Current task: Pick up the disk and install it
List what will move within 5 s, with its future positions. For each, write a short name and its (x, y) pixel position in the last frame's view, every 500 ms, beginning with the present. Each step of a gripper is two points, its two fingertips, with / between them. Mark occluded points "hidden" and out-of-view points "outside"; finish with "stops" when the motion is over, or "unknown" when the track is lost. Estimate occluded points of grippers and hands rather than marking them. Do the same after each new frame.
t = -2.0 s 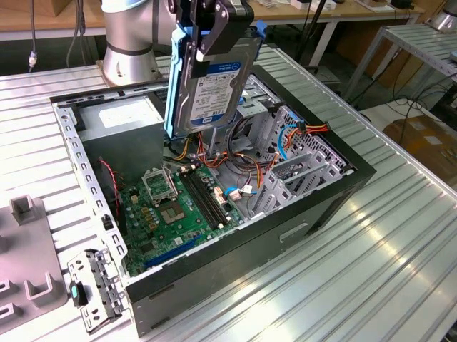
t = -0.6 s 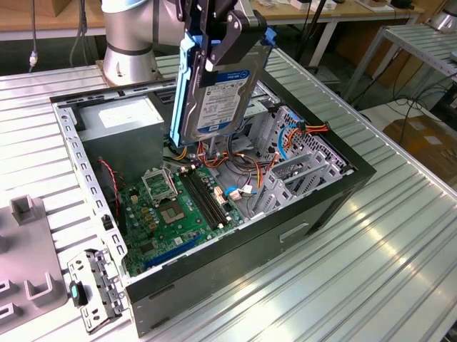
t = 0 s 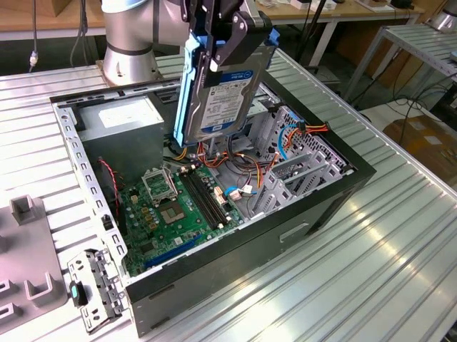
hard disk in blue caddy: (222, 88) (226, 87) (230, 87) (234, 88) (239, 94) (243, 100) (245, 101) (249, 101) (254, 101) (258, 100) (261, 99)
gripper: (199, 69)/(209, 84) (203, 69)/(214, 83) (209, 68)/(220, 82) (212, 69)/(223, 83) (218, 75)/(229, 90) (223, 81)/(235, 96) (225, 83)/(237, 98) (230, 83)/(241, 98) (234, 82)/(246, 97) (240, 81)/(252, 96) (242, 81)/(254, 95)

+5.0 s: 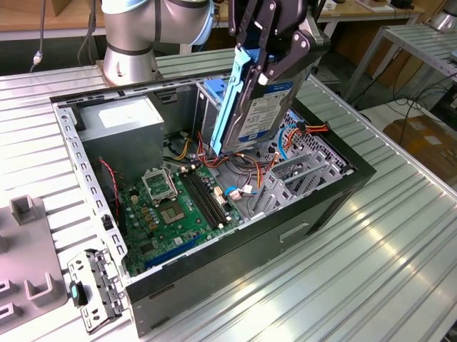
hard disk in blue caddy: (261, 99) (262, 99) (262, 99) (268, 101) (278, 104) (288, 107) (296, 110) (303, 113) (310, 117) (318, 123) (320, 124)
gripper: (242, 81)/(254, 95) (243, 80)/(255, 95) (243, 80)/(255, 95) (246, 84)/(258, 99) (258, 91)/(271, 106) (274, 90)/(286, 104) (280, 92)/(293, 106) (288, 95)/(302, 110) (296, 96)/(309, 110) (304, 101)/(317, 116) (314, 106)/(327, 121)

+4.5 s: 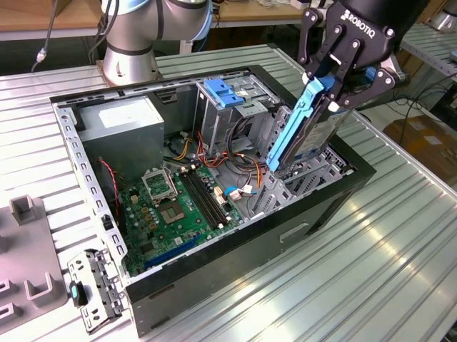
hard disk in blue caddy: (318, 123) (320, 124) (323, 124) (325, 125) (328, 126) (328, 127) (327, 128) (326, 129) (325, 129) (323, 130) (321, 131)
gripper: (304, 101)/(317, 116) (314, 106)/(327, 121) (320, 107)/(333, 121) (320, 107)/(333, 121) (320, 107)/(333, 121) (320, 107)/(333, 121) (320, 108)/(333, 121) (318, 111)/(331, 124) (315, 110)/(327, 124) stops

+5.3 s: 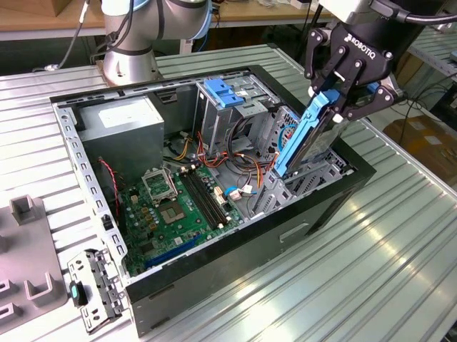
hard disk in blue caddy: (321, 131) (320, 132) (319, 134) (318, 136) (318, 137) (317, 138) (317, 139) (316, 140) (315, 142) (313, 144) (312, 145)
gripper: (312, 114)/(324, 127) (311, 115)/(324, 129) (310, 117)/(323, 131) (309, 119)/(322, 132) (308, 121)/(320, 134) (308, 122)/(320, 135) (307, 122)/(320, 136) (307, 122)/(319, 136) (306, 125)/(318, 139) (304, 128)/(316, 141) (304, 129)/(316, 142)

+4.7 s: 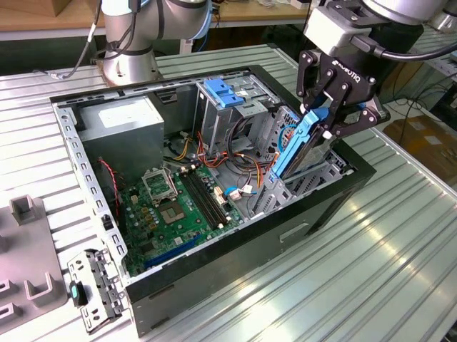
hard disk in blue caddy: (313, 145) (312, 146) (311, 147) (310, 149) (309, 150) (307, 153) (305, 156) (303, 159) (299, 166) (294, 174) (289, 182)
gripper: (304, 129)/(316, 142) (304, 129)/(316, 142) (304, 129)/(316, 142) (304, 129)/(316, 142) (302, 133)/(314, 146) (299, 138)/(310, 151) (296, 144)/(307, 157) (295, 146)/(306, 159) (294, 144)/(307, 160) (294, 144)/(307, 160) (295, 141)/(309, 157)

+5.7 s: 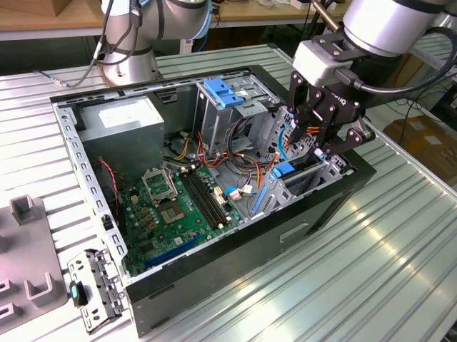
gripper: (295, 142)/(308, 159) (294, 151)/(302, 161) (296, 160)/(296, 161) (295, 160)/(296, 161) (295, 161)/(296, 161) (296, 160)/(296, 161) (303, 158)/(303, 158) (310, 155)/(310, 155) (312, 152)/(312, 152) (316, 149)/(317, 149) (321, 147)/(321, 147)

